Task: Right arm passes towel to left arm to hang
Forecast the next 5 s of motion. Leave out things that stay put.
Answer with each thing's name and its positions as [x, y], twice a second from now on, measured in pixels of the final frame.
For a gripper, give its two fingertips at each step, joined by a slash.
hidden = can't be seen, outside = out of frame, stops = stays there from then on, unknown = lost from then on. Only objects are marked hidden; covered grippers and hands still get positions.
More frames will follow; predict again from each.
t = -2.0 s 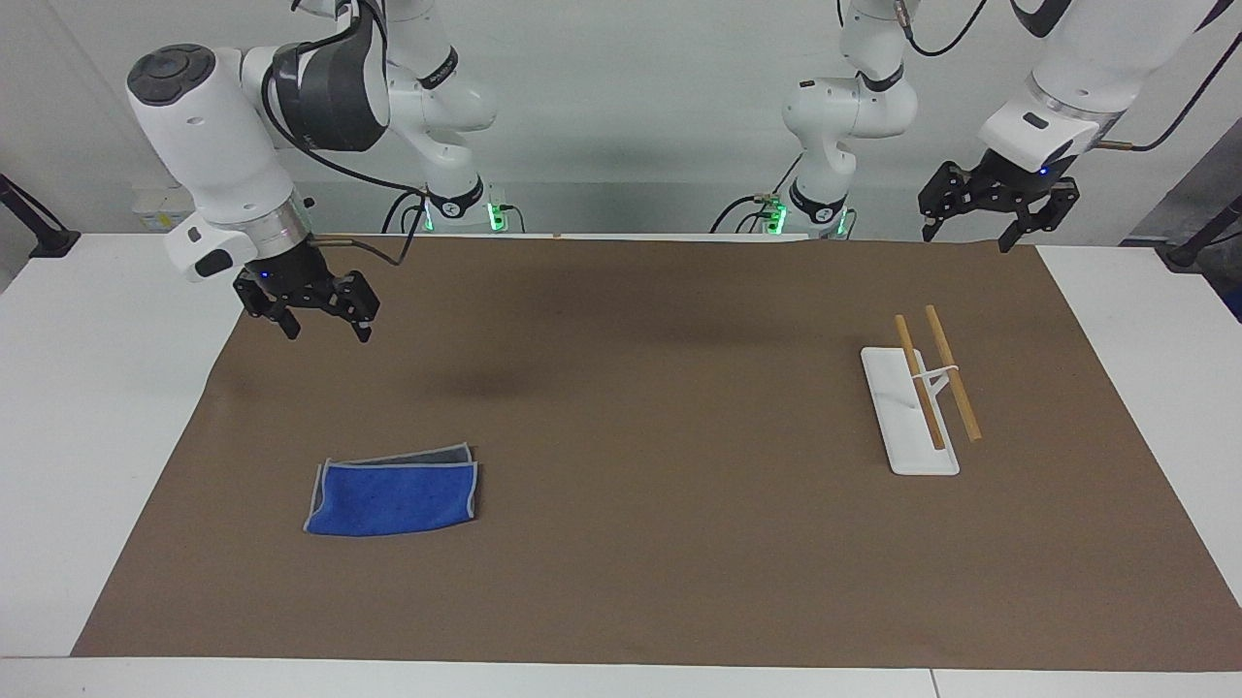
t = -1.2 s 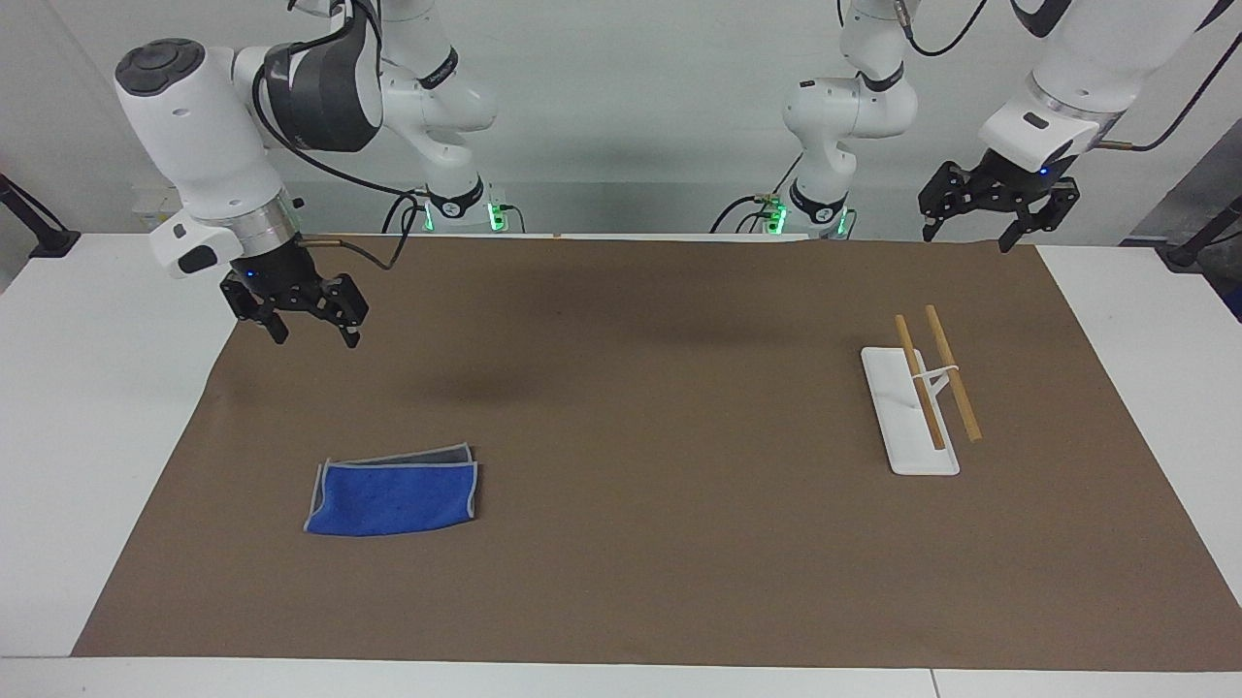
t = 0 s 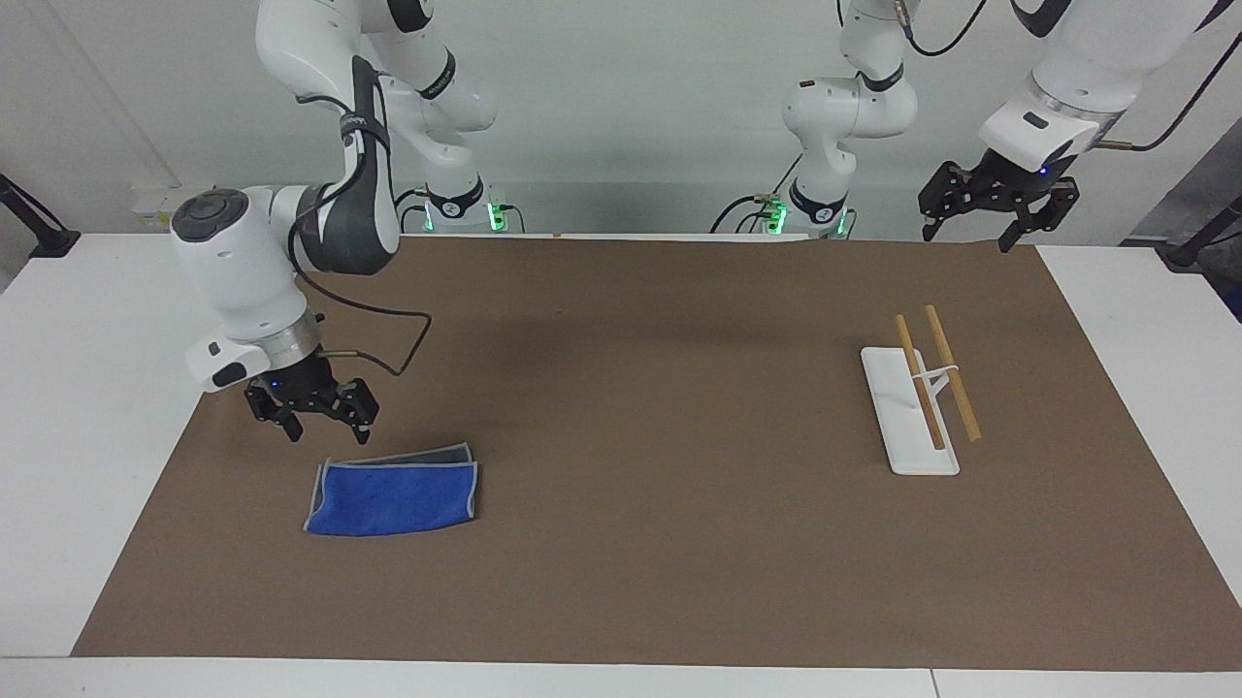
blue towel: [394, 493] [394, 493] [394, 493] [394, 493] [392, 493] [388, 494] [386, 494] [380, 488] [331, 429] [327, 375] [447, 362]
robot's right gripper: [297, 431]/[361, 434] [299, 478]/[360, 479] [290, 503]/[349, 504] [295, 511]/[353, 512] [300, 515]/[357, 517] [313, 520]/[344, 521] [329, 519]/[332, 519] [325, 504]/[327, 504] [305, 453]/[308, 453] [285, 368]/[288, 367] [428, 355]/[431, 355]

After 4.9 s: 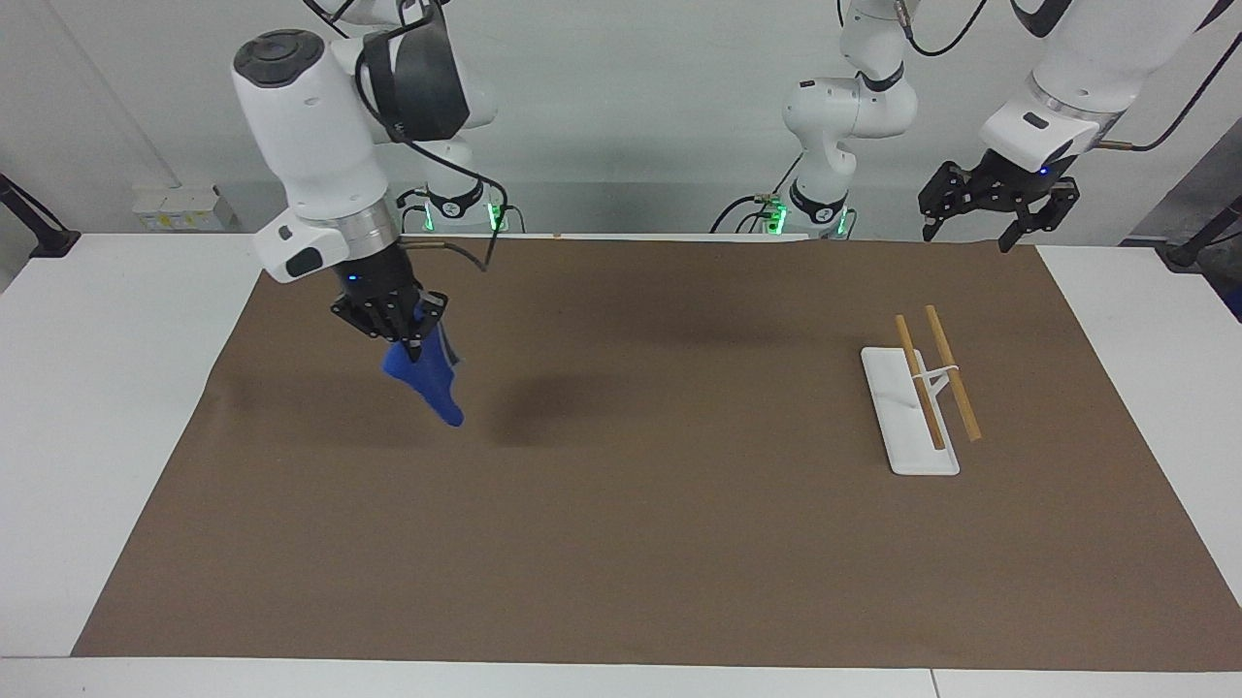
blue towel: [423, 368] [529, 341] [609, 299] [644, 283] [670, 288] [689, 295] [707, 303] [720, 316] stops
robot's left gripper: [932, 236]/[1003, 244] [934, 238]/[1006, 246] [913, 247]/[979, 252] [859, 252]/[902, 240] [800, 254]/[818, 222] [799, 259]/[793, 215] [790, 286]/[773, 238] [740, 329]/[721, 276] [726, 348]/[711, 316] [724, 337]/[723, 336] [731, 336]/[730, 335]
robot's right gripper: [396, 360]/[399, 360] [520, 329]/[523, 329] [598, 296]/[600, 297] [629, 279]/[631, 280] [651, 278]/[652, 279] [664, 289]/[664, 291] [691, 291]/[691, 292] [704, 308]/[703, 310] [706, 314]/[706, 316] [706, 314]/[706, 316] [698, 319]/[697, 321]

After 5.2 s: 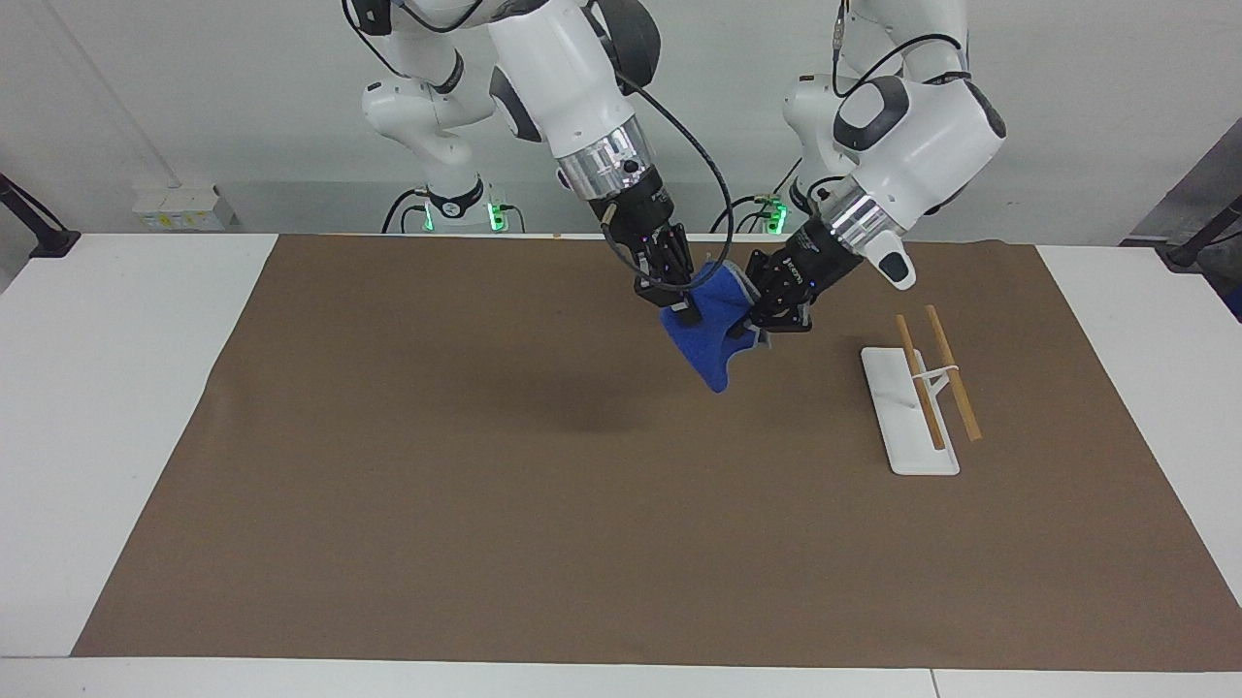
blue towel: [712, 326] [718, 342] [758, 361] [819, 374] [900, 372] [956, 378] [955, 383] [953, 387] [947, 390] [945, 392] [933, 401]
robot's left gripper: [734, 336]/[734, 335] [744, 343]/[744, 342] [772, 357]/[771, 357] [835, 369]/[834, 368] [917, 365]/[917, 364] [979, 370]/[979, 370] [978, 379]/[978, 379] [983, 377]/[982, 376] [1006, 379]/[979, 363] [1036, 368]/[994, 351] [1072, 349]/[1016, 337]
robot's right gripper: [695, 321]/[694, 323] [662, 325]/[660, 350] [579, 355]/[613, 375] [468, 403]/[532, 402] [369, 405]/[445, 396] [323, 371]/[401, 364] [287, 347]/[364, 343] [261, 324]/[337, 322] [287, 305]/[360, 306] stops

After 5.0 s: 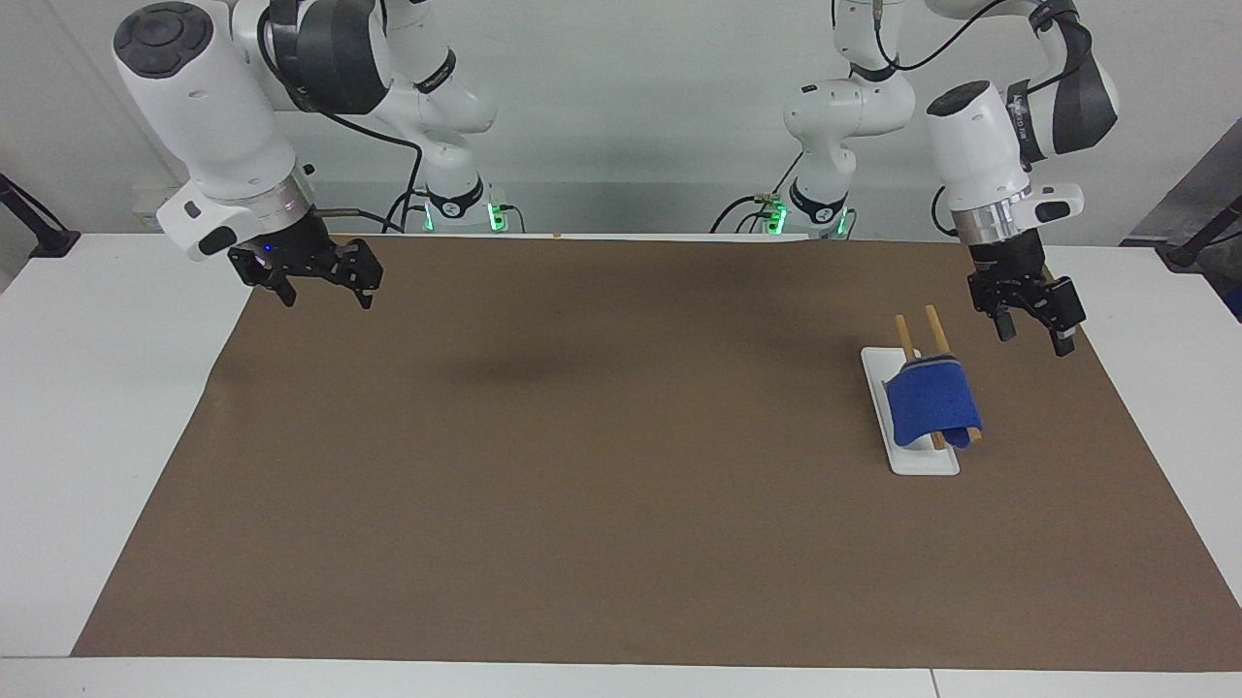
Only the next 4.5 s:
robot's left gripper: [1069, 350]/[1015, 338] [1067, 341]/[1005, 330] [991, 340]/[937, 322] [967, 339]/[944, 306] [960, 308]/[983, 278] [976, 263]/[1036, 252] [973, 250]/[1043, 251] [966, 253]/[1038, 259] [954, 241]/[1023, 251] [958, 240]/[1026, 247]

